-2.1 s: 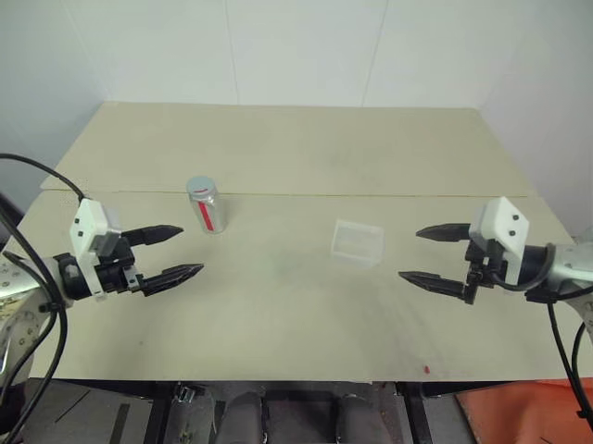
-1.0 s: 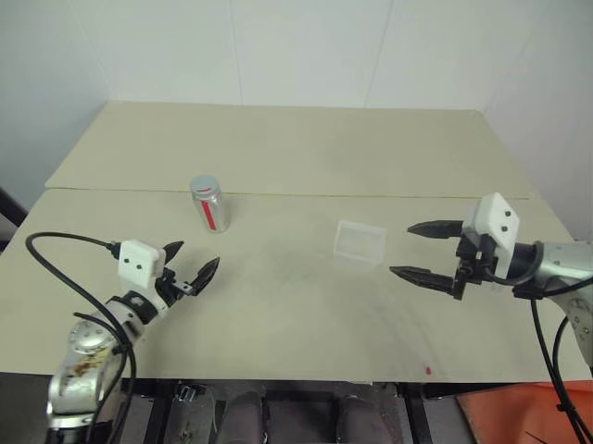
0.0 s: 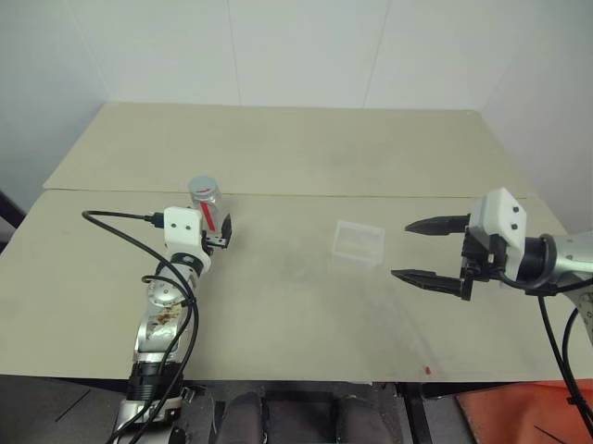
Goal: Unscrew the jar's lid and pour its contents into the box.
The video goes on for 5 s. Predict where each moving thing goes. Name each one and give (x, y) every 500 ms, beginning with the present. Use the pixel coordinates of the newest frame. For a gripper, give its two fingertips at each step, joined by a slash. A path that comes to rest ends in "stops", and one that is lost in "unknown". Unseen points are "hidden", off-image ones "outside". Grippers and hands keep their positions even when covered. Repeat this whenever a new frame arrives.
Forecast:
silver jar with red stripe: (209, 207) (210, 206) (212, 206) (214, 205) (270, 198) (299, 210) (306, 217) (311, 225) (310, 240) (304, 245) (302, 219)
gray lid with red mark: (203, 186) (205, 186) (207, 186) (210, 185) (267, 173) (300, 183) (309, 190) (315, 197) (315, 213) (308, 216) (304, 191)
left gripper: (185, 209)/(229, 213) (189, 206)/(232, 210) (194, 202)/(231, 204) (200, 200)/(230, 201) (267, 187)/(285, 205) (303, 198)/(312, 222) (312, 204)/(319, 230) (318, 211)/(322, 239) (319, 225)/(318, 259) (310, 228)/(311, 265) (306, 205)/(312, 235)
right gripper: (404, 228)/(390, 271) (403, 229)/(388, 274) (403, 228)/(388, 273) (404, 227)/(387, 273) (368, 180)/(341, 218) (334, 164)/(308, 195) (315, 169)/(294, 196) (303, 176)/(286, 201) (297, 190)/(290, 225) (295, 197)/(295, 246) (303, 171)/(287, 211)

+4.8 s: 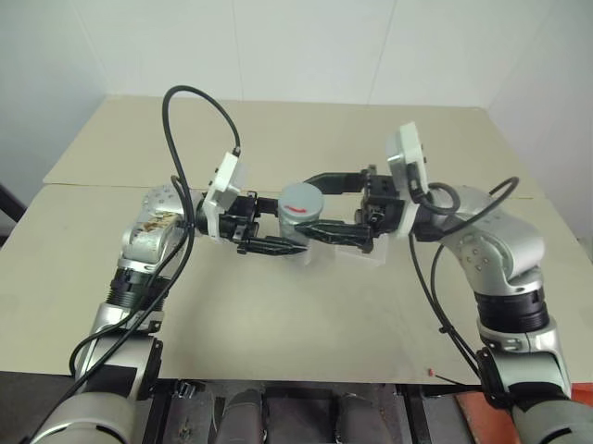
silver jar with red stripe: (298, 229) (307, 203) (308, 204) (306, 204) (304, 208) (304, 237) (299, 246) (297, 231) (296, 192) (294, 197) (294, 197)
gray lid with red mark: (300, 201) (309, 178) (311, 179) (310, 179) (308, 182) (311, 210) (309, 219) (302, 203) (295, 163) (296, 170) (296, 170)
left gripper: (305, 212)/(308, 248) (307, 194)/(320, 216) (307, 193)/(321, 216) (305, 193)/(320, 216) (305, 197)/(319, 220) (310, 223)/(314, 253) (308, 229)/(306, 265) (300, 215)/(306, 247) (292, 179)/(313, 199) (288, 184)/(311, 201) (288, 184)/(311, 202)
right gripper: (300, 183)/(294, 227) (307, 154)/(276, 187) (310, 150)/(277, 177) (310, 155)/(278, 182) (303, 162)/(277, 187) (292, 192)/(286, 226) (293, 203)/(292, 254) (301, 190)/(293, 239) (310, 175)/(288, 210) (317, 143)/(282, 167) (307, 151)/(273, 172)

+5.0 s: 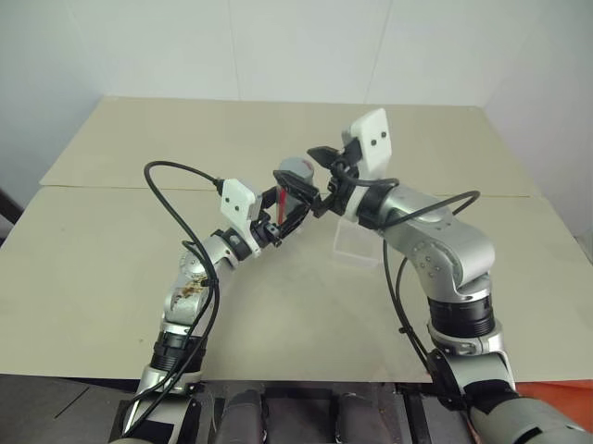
silver jar with red stripe: (294, 197) (294, 197) (296, 214) (297, 231) (294, 219) (286, 195) (290, 182) (294, 183) (292, 182) (287, 182) (284, 180)
gray lid with red mark: (296, 170) (295, 170) (299, 183) (301, 199) (296, 186) (289, 166) (294, 155) (298, 157) (295, 157) (290, 156) (287, 153)
left gripper: (288, 184)/(311, 202) (288, 184)/(310, 201) (295, 199)/(313, 222) (299, 214)/(310, 244) (296, 202)/(306, 235) (285, 181)/(302, 204) (283, 170)/(306, 188) (286, 171)/(310, 190) (283, 171)/(308, 189) (280, 170)/(305, 187) (277, 168)/(303, 184)
right gripper: (307, 151)/(273, 172) (300, 154)/(275, 171) (296, 164)/(281, 189) (293, 177)/(288, 209) (296, 186)/(285, 226) (321, 164)/(296, 195) (321, 146)/(286, 168) (315, 144)/(277, 161) (319, 142)/(280, 161) (324, 145)/(286, 164) (327, 140)/(288, 160)

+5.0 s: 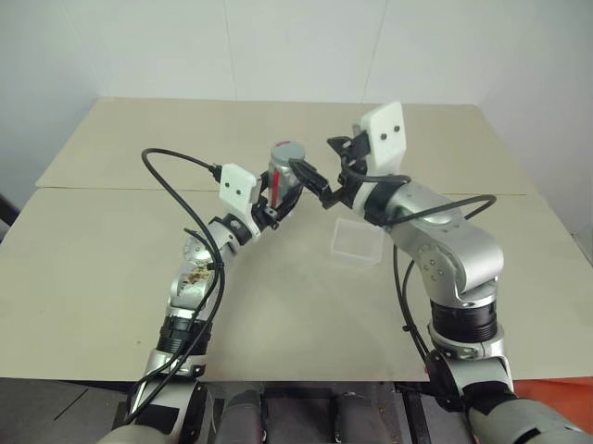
right gripper: (327, 140)/(288, 160) (313, 139)/(275, 159) (311, 140)/(273, 159) (316, 142)/(278, 162) (321, 144)/(283, 165) (335, 143)/(297, 162) (333, 140)/(295, 159) (312, 135)/(275, 155) (301, 133)/(264, 154) (304, 136)/(266, 155) (309, 137)/(272, 157)

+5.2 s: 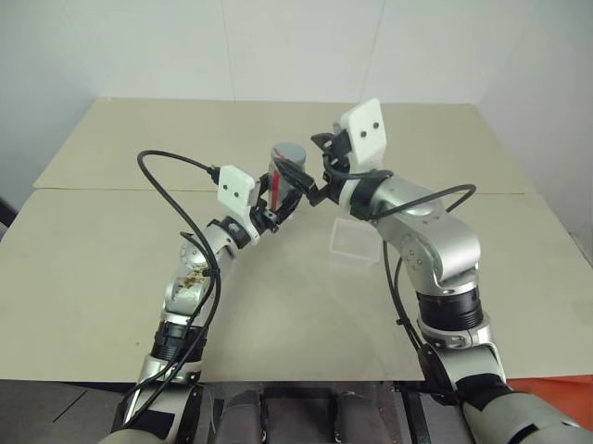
silver jar with red stripe: (284, 182) (284, 182) (282, 182) (282, 183) (287, 191) (288, 191) (288, 192) (287, 196) (282, 211) (275, 205) (276, 180)
gray lid with red mark: (288, 154) (287, 154) (285, 154) (284, 154) (290, 163) (290, 163) (291, 164) (289, 166) (298, 168) (371, 162) (431, 239)
left gripper: (276, 170)/(303, 187) (275, 170)/(302, 187) (274, 170)/(301, 187) (273, 171)/(300, 188) (282, 178)/(306, 196) (283, 179)/(307, 196) (283, 179)/(307, 196) (284, 184)/(306, 203) (281, 201)/(299, 224) (273, 193)/(292, 215) (274, 168)/(295, 191)
right gripper: (310, 137)/(273, 158) (316, 140)/(279, 163) (319, 143)/(283, 167) (313, 149)/(281, 175) (302, 149)/(271, 172) (296, 145)/(266, 168) (290, 147)/(266, 168) (285, 149)/(265, 171) (294, 148)/(275, 174) (370, 144)/(346, 164) (432, 222)/(411, 229)

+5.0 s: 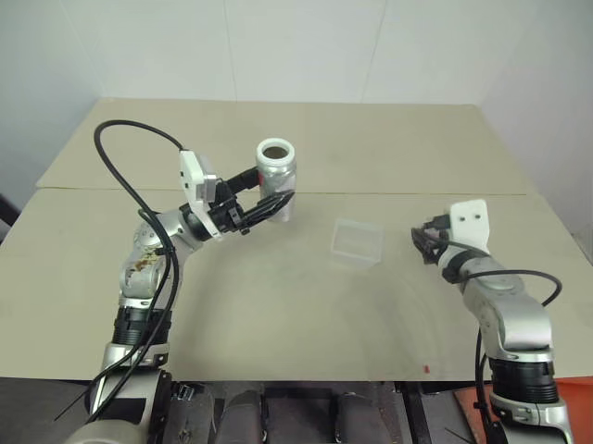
silver jar with red stripe: (276, 180) (278, 183) (284, 171) (289, 163) (336, 171) (374, 185) (351, 187) (301, 186) (262, 189) (272, 206) (278, 216)
gray lid with red mark: (431, 239) (425, 254) (427, 254) (430, 255) (435, 258) (438, 258) (436, 256) (433, 255) stops
left gripper: (274, 168)/(295, 191) (276, 172)/(296, 195) (282, 160)/(299, 186) (290, 151)/(303, 179) (342, 160)/(352, 172) (383, 178)/(393, 184) (357, 180)/(369, 191) (301, 177)/(317, 192) (258, 178)/(278, 196) (266, 195)/(289, 208) (267, 203)/(296, 217)
right gripper: (432, 222)/(411, 229) (440, 233)/(405, 243) (444, 226)/(409, 248) (442, 237)/(424, 275) (450, 244)/(433, 281) (450, 237)/(430, 275) (448, 231)/(426, 266) (446, 229)/(425, 262) (444, 229)/(422, 259) (438, 231)/(416, 262) (434, 232)/(412, 265)

